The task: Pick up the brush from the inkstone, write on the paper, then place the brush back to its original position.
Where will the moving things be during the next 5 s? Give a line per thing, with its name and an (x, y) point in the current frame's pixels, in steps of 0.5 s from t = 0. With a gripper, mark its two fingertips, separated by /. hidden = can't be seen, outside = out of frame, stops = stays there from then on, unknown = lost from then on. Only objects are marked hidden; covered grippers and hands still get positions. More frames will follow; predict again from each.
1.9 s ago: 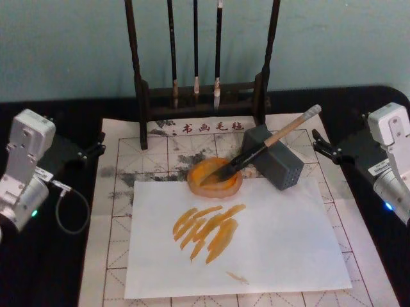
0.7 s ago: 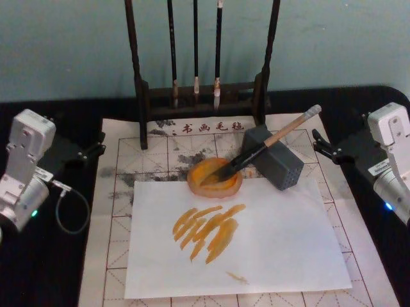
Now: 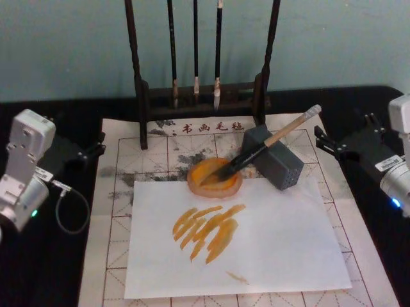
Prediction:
robot's right gripper: (318, 127)/(354, 111) (315, 128)/(348, 121) (307, 128)/(332, 129) (304, 129)/(327, 132) (305, 129)/(328, 131) (308, 124)/(327, 131) (302, 122)/(318, 134) (297, 114)/(311, 130) (290, 111)/(304, 126) stops

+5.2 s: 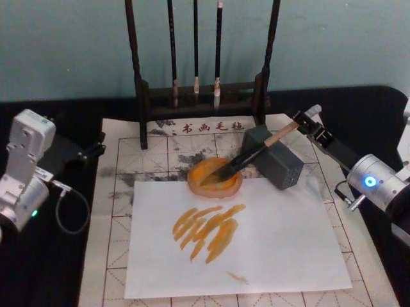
large calligraphy brush with wooden handle: (258, 148) (258, 148) (258, 148) (259, 148) (260, 146) (267, 140) (281, 134) (290, 143) (292, 149) (295, 155) (296, 161)
robot's right gripper: (290, 108)/(303, 124) (291, 110)/(300, 122) (295, 115)/(298, 119) (296, 116)/(298, 119) (297, 115)/(299, 118) (304, 106)/(306, 110) (322, 99)/(324, 103) (331, 106)/(333, 109) (330, 117)/(332, 118) (328, 121)/(331, 121) (326, 120)/(329, 120)

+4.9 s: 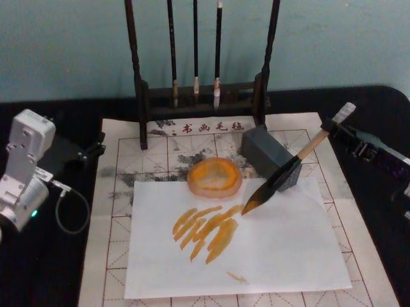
large calligraphy brush with wooden handle: (297, 160) (293, 163) (290, 166) (285, 169) (286, 168) (289, 165) (291, 162) (293, 160) (295, 155) (297, 139) (283, 130)
robot's right gripper: (327, 120)/(330, 120) (322, 123)/(325, 122) (316, 126)/(319, 125) (310, 131)/(313, 129) (310, 129)/(314, 127) (313, 127)/(318, 124) (316, 125)/(320, 122) (318, 123)/(322, 119) (319, 120)/(323, 117) (329, 101)/(333, 99) (316, 90)/(320, 90)

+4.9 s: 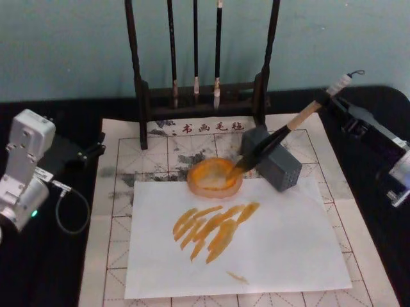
large calligraphy brush with wooden handle: (286, 129) (272, 132) (261, 134) (258, 137) (255, 141) (255, 143) (255, 144) stops
robot's right gripper: (320, 91)/(323, 91) (305, 90)/(308, 92) (292, 97)/(295, 98) (288, 101)/(291, 103) (287, 105)/(291, 107) (288, 108)/(291, 110) (290, 110)/(293, 113) (290, 111)/(293, 113) (290, 111)/(293, 113) (288, 109)/(294, 114) (284, 106)/(297, 116)

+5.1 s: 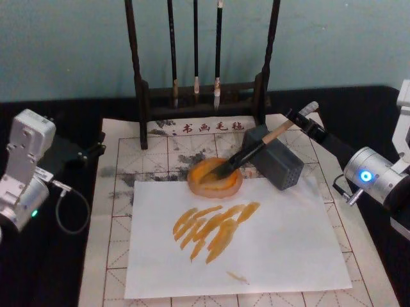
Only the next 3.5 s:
robot's right gripper: (283, 105)/(298, 117) (282, 105)/(299, 118) (286, 103)/(303, 115) (300, 117)/(324, 118) (307, 140)/(336, 133) stops

